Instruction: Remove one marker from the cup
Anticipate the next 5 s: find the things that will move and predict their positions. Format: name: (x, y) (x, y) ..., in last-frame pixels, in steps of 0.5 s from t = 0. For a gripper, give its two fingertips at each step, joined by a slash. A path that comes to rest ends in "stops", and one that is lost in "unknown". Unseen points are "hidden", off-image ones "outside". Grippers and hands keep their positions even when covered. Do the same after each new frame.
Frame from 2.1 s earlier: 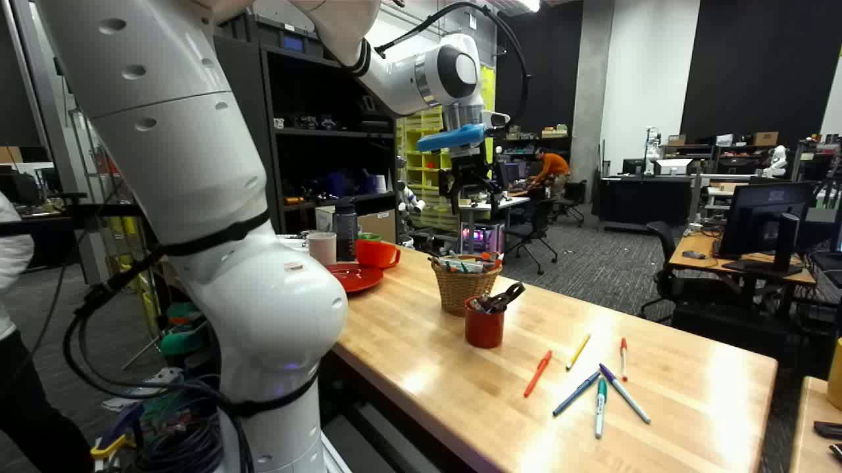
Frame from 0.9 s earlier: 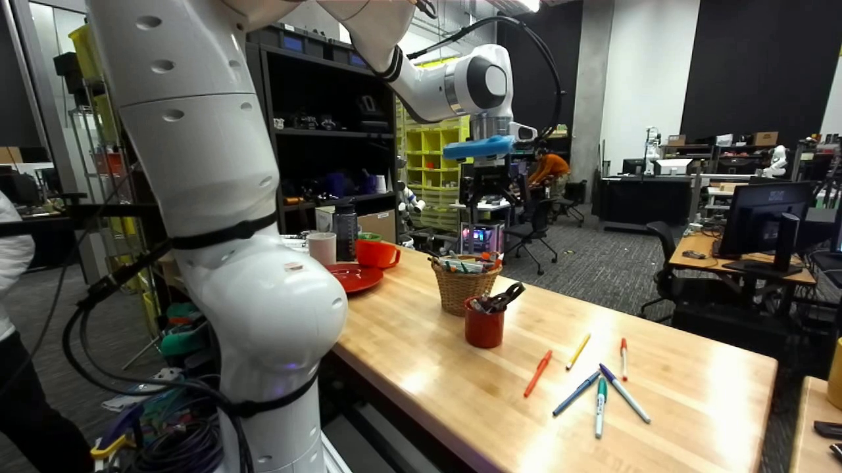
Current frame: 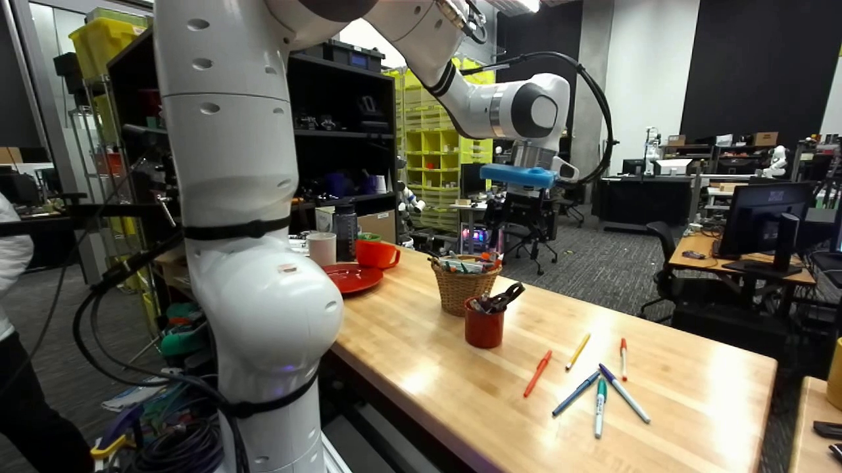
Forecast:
gripper: (530, 260)/(493, 249) (532, 278)/(495, 263) (542, 286)/(505, 270) (539, 293)/(503, 275) (539, 294)/(504, 276) (536, 298)/(502, 278) (528, 298)/(506, 285) (523, 297)/(510, 289) (533, 300)/(504, 283) stops

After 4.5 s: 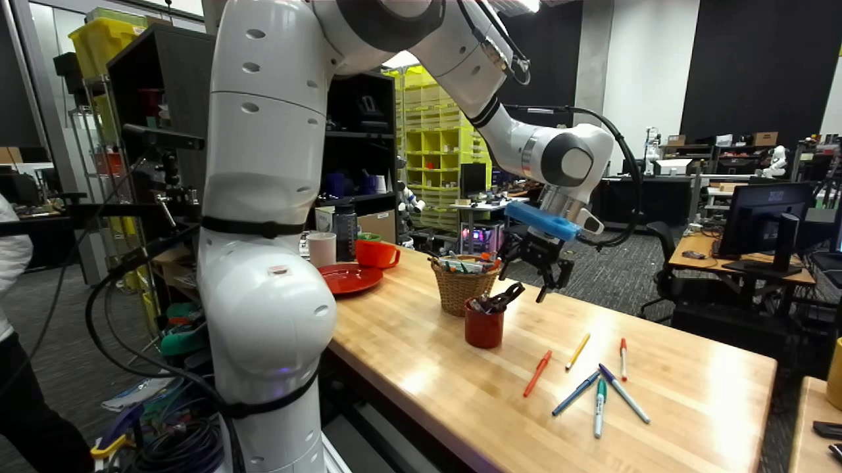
green-capped marker: (491, 313) (491, 313) (491, 313) (491, 309) (492, 302) (493, 295) (503, 274) (519, 260) (538, 249) (557, 237) (597, 249)
gripper: (536, 302)/(501, 282) (535, 300)/(500, 280) (531, 302)/(498, 282) (516, 297)/(503, 289) (509, 290)/(504, 287) (506, 282)/(501, 279) (512, 255)/(507, 253) (525, 234)/(519, 233) (525, 238)/(519, 237) (556, 218)/(550, 217) (619, 207)/(612, 207)

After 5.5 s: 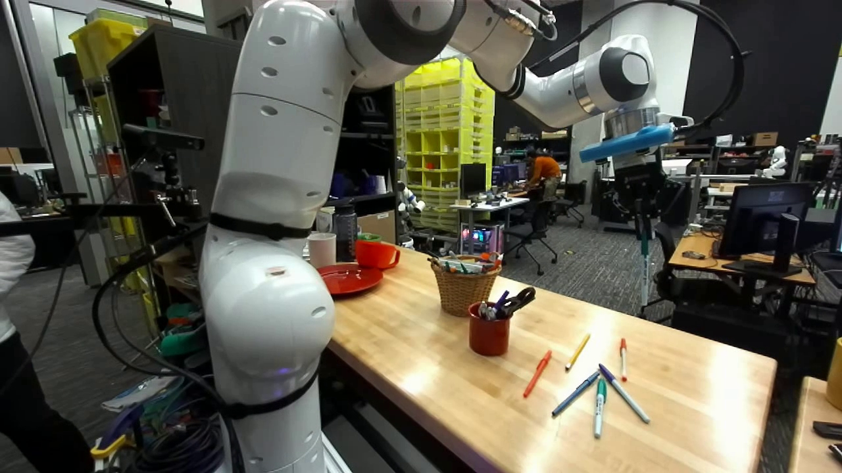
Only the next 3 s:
green-capped marker: (645, 268) (664, 303) (679, 335) (671, 354) (688, 373) stops
gripper: (650, 240)/(642, 240) (662, 276)/(655, 276) (684, 305)/(677, 306) (670, 318)/(655, 318) (632, 296)/(596, 290) (606, 244)/(564, 234) (581, 230)/(538, 220)

